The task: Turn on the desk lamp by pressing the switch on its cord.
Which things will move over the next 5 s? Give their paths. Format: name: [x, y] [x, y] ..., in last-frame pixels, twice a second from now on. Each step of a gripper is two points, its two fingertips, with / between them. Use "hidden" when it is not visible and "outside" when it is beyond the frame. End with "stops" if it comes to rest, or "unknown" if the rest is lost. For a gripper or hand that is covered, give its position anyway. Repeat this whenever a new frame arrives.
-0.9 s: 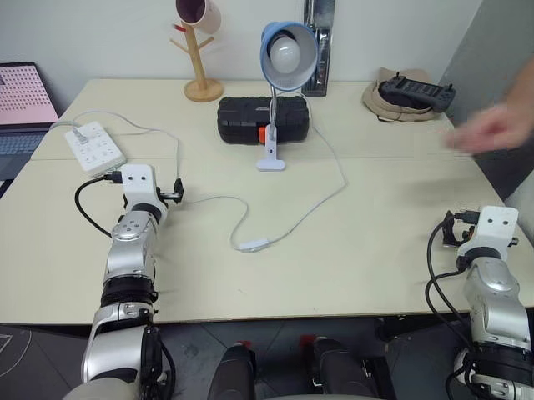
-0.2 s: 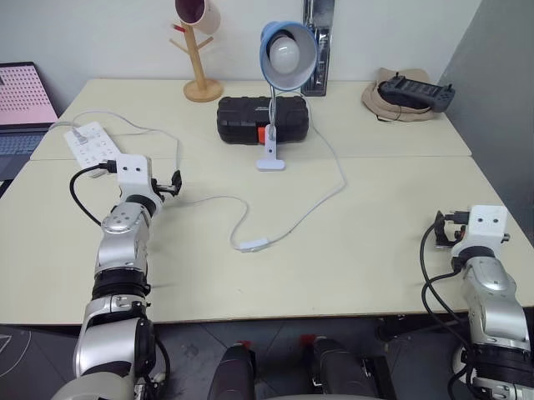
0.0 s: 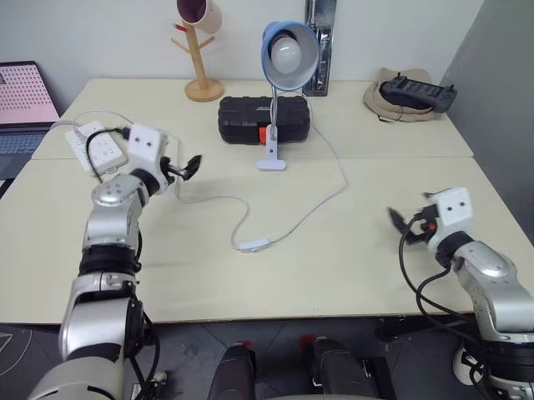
white inline cord switch: [255, 245] [255, 245] [253, 245] [252, 245] [261, 240] [282, 232] [305, 222] [328, 212] [329, 210] [324, 209] [308, 195]
left gripper: [201, 155]/[163, 145] [225, 248]/[226, 214] [242, 266]/[244, 232] [244, 263]/[244, 241] [253, 253]/[252, 244] [275, 245]/[273, 240] [300, 237]/[298, 234] [325, 230]/[323, 227] [327, 229]/[324, 227] [322, 227]/[320, 225] [306, 211]/[304, 208]
right gripper: [388, 208]/[424, 194] [335, 260]/[354, 229] [333, 273]/[352, 244] [331, 273]/[352, 243] [331, 266]/[352, 240] [328, 249]/[345, 233] [326, 230]/[337, 225] [323, 212]/[328, 217] [322, 214]/[326, 218] [327, 212]/[330, 216] [346, 229]/[349, 233]

